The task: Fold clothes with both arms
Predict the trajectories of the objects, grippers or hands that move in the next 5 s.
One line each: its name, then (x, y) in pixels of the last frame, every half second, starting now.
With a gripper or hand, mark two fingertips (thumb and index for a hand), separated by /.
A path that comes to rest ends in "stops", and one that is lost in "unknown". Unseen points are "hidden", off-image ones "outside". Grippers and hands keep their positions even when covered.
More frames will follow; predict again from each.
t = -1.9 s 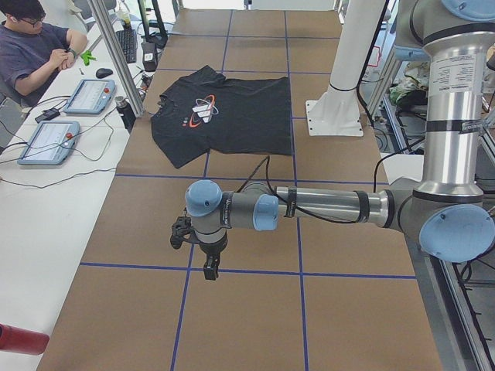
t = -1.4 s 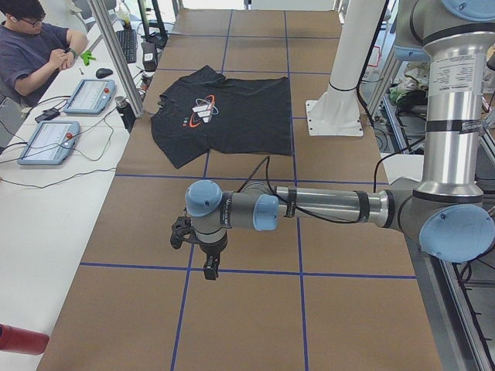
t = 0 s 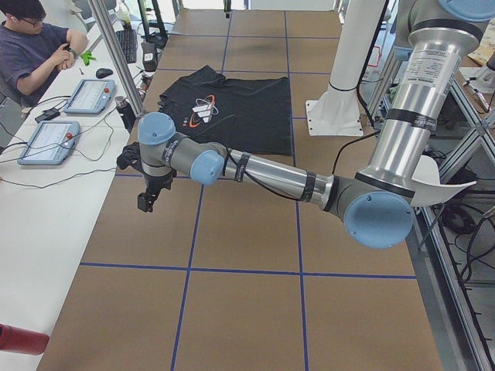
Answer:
human hand on the left: (67, 45)/(70, 53) (67, 46)/(70, 54) (66, 47)/(69, 54) (66, 47)/(69, 54) (67, 46)/(71, 54) (68, 46)/(71, 54) (68, 46)/(71, 54) (68, 47)/(71, 54) (70, 52)/(73, 58) (74, 60)/(78, 64) (73, 62)/(78, 65)
robot's left gripper: (150, 211)/(167, 190) (149, 194)/(165, 175) stops
robot's right gripper: (230, 16)/(228, 10) (219, 29)/(215, 23) (212, 45)/(208, 38) (204, 57)/(201, 50) (204, 63)/(201, 57) (207, 65)/(204, 59) (208, 68)/(206, 63) (209, 69)/(207, 64) stops

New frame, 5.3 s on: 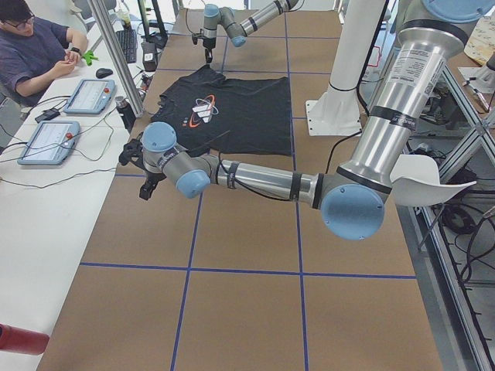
robot's left gripper: (149, 195)/(162, 175) (149, 195)/(162, 175) (149, 196)/(163, 176) (150, 197)/(163, 176) (150, 197)/(163, 177) (150, 197)/(163, 177) (153, 190)/(165, 170) (159, 175)/(168, 156) (171, 168)/(177, 150) (173, 166)/(178, 152) (175, 168)/(179, 155)
robot's right gripper: (210, 67)/(210, 67) (207, 63)/(207, 62) (202, 66)/(202, 66) (194, 78)/(194, 78) (191, 87)/(191, 87) (190, 88)/(190, 87) (187, 86)/(188, 80) (193, 79)/(195, 74) (196, 75)/(197, 71) stops

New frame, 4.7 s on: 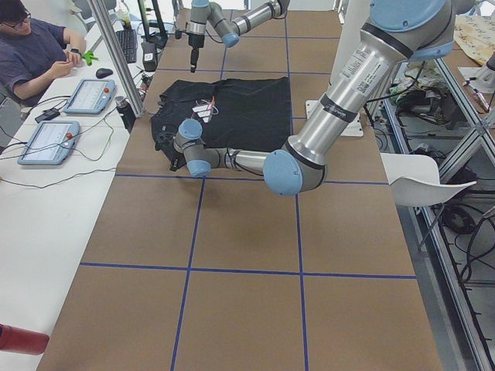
robot's left gripper: (173, 167)/(177, 153) (176, 168)/(180, 155) (177, 168)/(181, 157) (177, 168)/(180, 159) (177, 168)/(180, 160) (178, 168)/(180, 160) (178, 167)/(181, 160) (179, 165)/(180, 161) (179, 161)/(179, 161) (180, 145)/(180, 145) (182, 121)/(182, 121)

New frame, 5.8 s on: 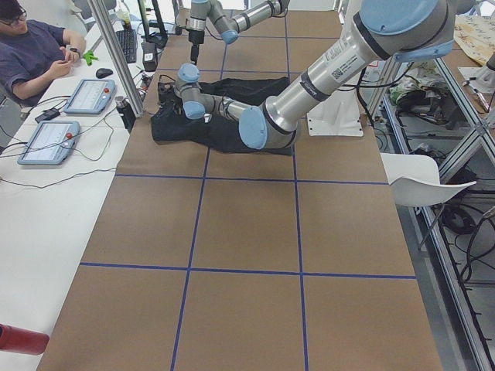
robot's left gripper: (177, 110)/(177, 110) (181, 110)/(181, 110) (181, 108)/(181, 100) (191, 109)/(190, 91) (212, 122)/(210, 103) (233, 135)/(230, 116) (238, 139)/(235, 119) stops
robot's right gripper: (194, 68)/(196, 65) (194, 68)/(196, 65) (194, 68)/(196, 65) (200, 68)/(202, 65) (213, 63)/(217, 62) (233, 57)/(237, 56) (256, 66)/(259, 63) (276, 74)/(277, 69) (284, 78)/(284, 73) stops

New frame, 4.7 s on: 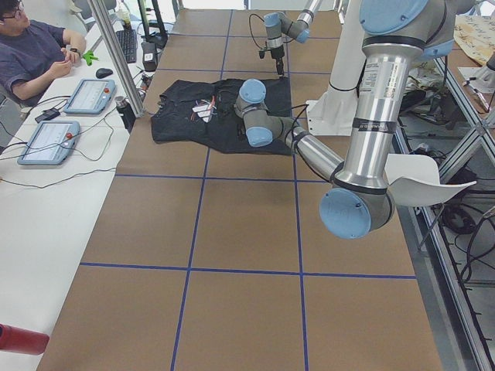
robot's left gripper: (238, 136)/(236, 116) (238, 135)/(236, 116) (238, 135)/(236, 116) (238, 135)/(236, 115) (240, 135)/(238, 115) (257, 140)/(255, 121) (273, 147)/(271, 130) (280, 152)/(278, 135) (285, 154)/(282, 137) (289, 153)/(286, 139) (290, 154)/(287, 139)
robot's right gripper: (284, 79)/(284, 74) (285, 80)/(285, 75) (286, 80)/(286, 76) (287, 79)/(287, 79) (287, 78)/(287, 78) (284, 74)/(284, 74) (281, 69)/(281, 69) stops

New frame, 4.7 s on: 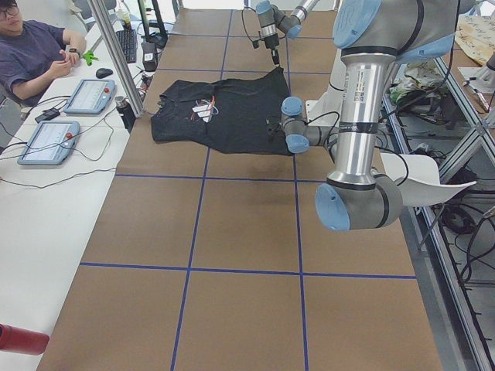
black printed T-shirt: (224, 114) (224, 114) (224, 114) (224, 114) (224, 114) (224, 114) (224, 113) (224, 112) (225, 111) (231, 109) (245, 105)
human hand on the left: (67, 60)/(72, 62) (67, 60)/(72, 62) (67, 60)/(72, 62) (67, 60)/(72, 62) (68, 60)/(74, 63) (69, 61)/(75, 64) (69, 63)/(75, 66) (70, 67)/(76, 70) (72, 74)/(78, 77) (73, 75)/(78, 78) (71, 67)/(77, 72)
human hand on the right: (60, 51)/(66, 60) (60, 51)/(66, 60) (60, 51)/(66, 60) (60, 51)/(66, 60) (59, 52)/(66, 60) (59, 52)/(66, 60) (59, 54)/(67, 62) (60, 56)/(66, 64) (61, 58)/(64, 66) (62, 60)/(64, 68) (64, 60)/(67, 66)
robot's left gripper: (290, 153)/(287, 139) (290, 154)/(287, 140) (292, 154)/(289, 140) (294, 154)/(291, 140) (294, 155)/(291, 141) (294, 155)/(291, 142) (293, 151)/(292, 144) (292, 146)/(292, 146) (290, 141)/(290, 141) (298, 133)/(298, 132) (313, 125)/(313, 125)
robot's right gripper: (281, 70)/(281, 69) (281, 70)/(281, 70) (281, 70)/(281, 70) (281, 70)/(281, 69) (281, 70)/(281, 70) (281, 69)/(281, 69) (281, 69)/(281, 69) (281, 70)/(281, 69) (281, 69)/(281, 69) (290, 63)/(290, 63) (304, 51)/(304, 51)

